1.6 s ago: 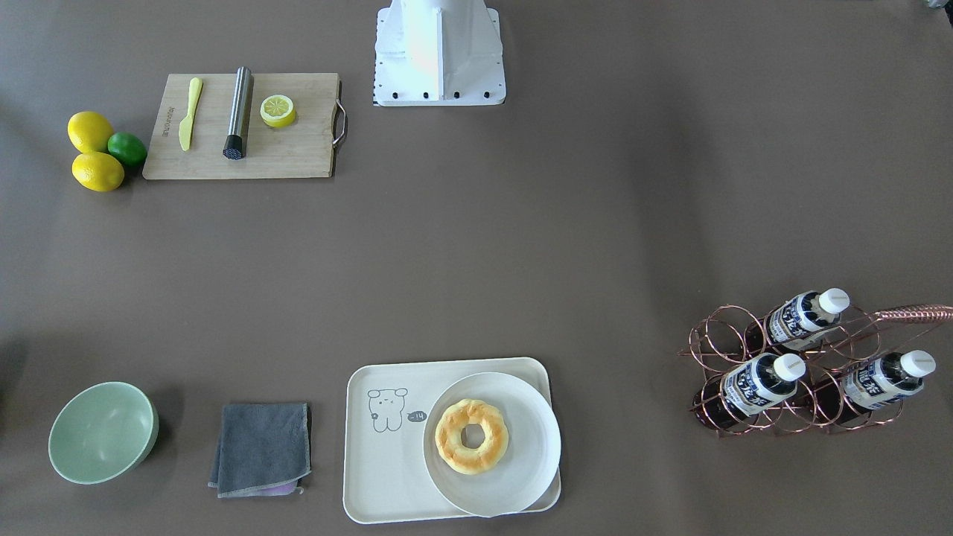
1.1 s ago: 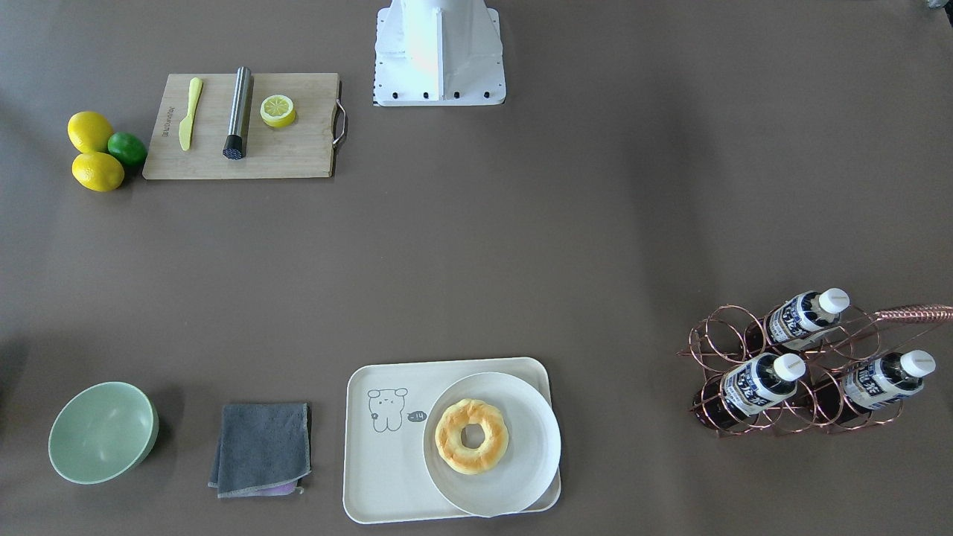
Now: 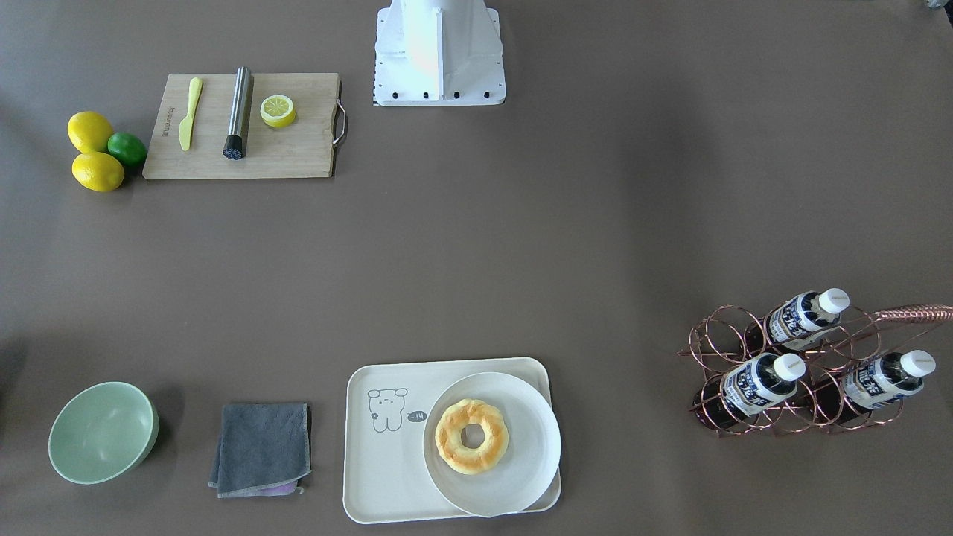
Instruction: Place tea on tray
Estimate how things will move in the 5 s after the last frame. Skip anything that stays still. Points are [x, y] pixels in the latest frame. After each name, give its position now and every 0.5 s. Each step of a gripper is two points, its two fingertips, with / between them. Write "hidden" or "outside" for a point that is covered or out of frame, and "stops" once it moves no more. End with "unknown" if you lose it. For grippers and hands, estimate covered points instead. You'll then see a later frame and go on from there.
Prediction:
tea bottle with white cap: [792, 323] [792, 323] [792, 323] [792, 323] [792, 323] [792, 323] [792, 323] [792, 323] [793, 322] [794, 320] [825, 302]
robot's left gripper: outside outside outside outside/[903, 217] [902, 278]/[838, 266] [868, 294]/[813, 287] [858, 301]/[812, 296] [851, 304]/[809, 299] [847, 307]/[811, 302] [841, 305]/[818, 302] [871, 280]/[845, 277]

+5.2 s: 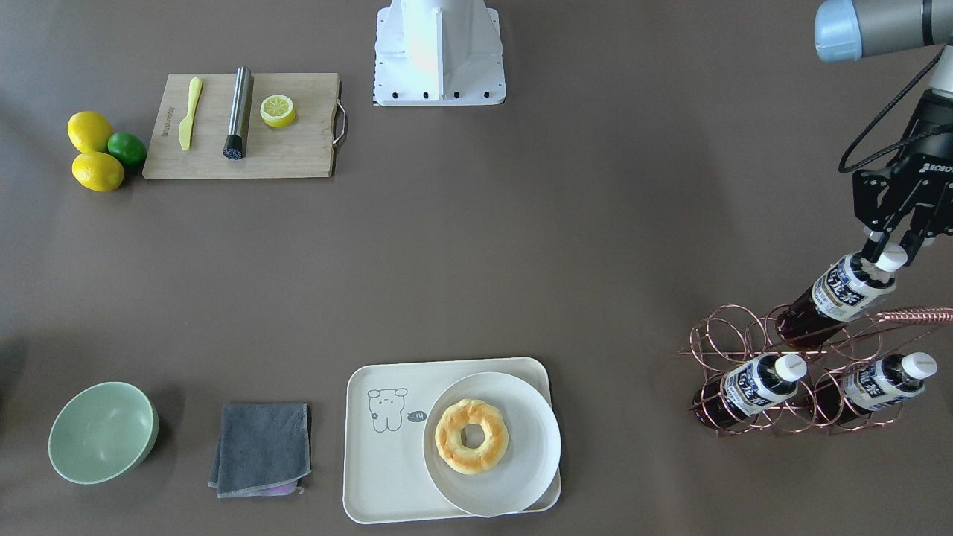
tea bottle with white cap: [835, 296] [792, 269] [748, 243] [654, 228] [528, 222] [458, 218] [441, 216] stops
robot's left gripper: [894, 267]/[867, 264] [947, 226]/[918, 221] [858, 195]/[830, 187] [678, 194]/[652, 183] [520, 190]/[499, 179] [459, 187]/[440, 177] [440, 185]/[421, 175] [449, 187]/[416, 170] [471, 172]/[416, 143] [615, 175]/[552, 144] [848, 186]/[782, 164]

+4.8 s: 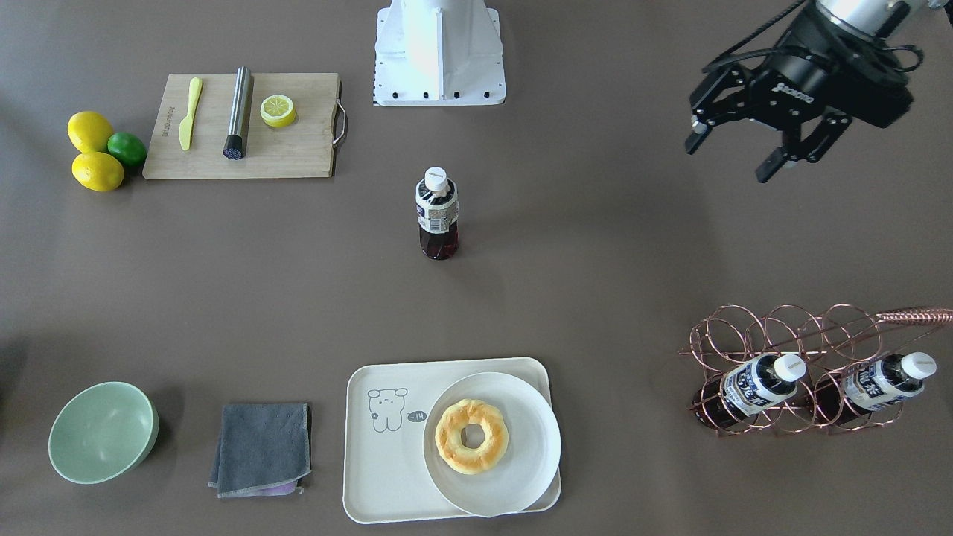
robot's left gripper: [736, 176]/[671, 148] outside/[901, 173] outside outside outside stops
robot's right gripper: outside outside [60, 182]/outside [330, 172]/[262, 188] [440, 175]/[374, 180] [462, 192]/[400, 191] [455, 193]/[400, 191] [457, 187]/[407, 185] [458, 182]/[412, 181] [452, 180]/[428, 180] [451, 185]/[427, 185]

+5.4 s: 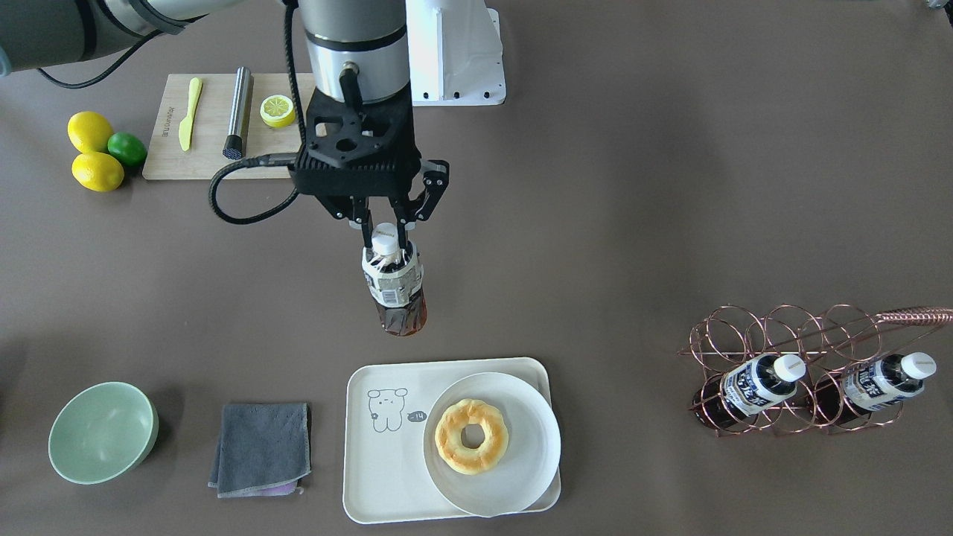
tea bottle with white cap: [395, 284] [377, 387] [371, 406] [367, 424] [378, 421] stops
robot's right gripper: [403, 242]/[375, 242] [373, 365]/[343, 363] [357, 408]/[329, 406] [372, 409]/[345, 406] [379, 408]/[353, 405] [393, 405]/[350, 402] [400, 387]/[319, 382] [243, 303]/[164, 309] [79, 253]/outside outside outside

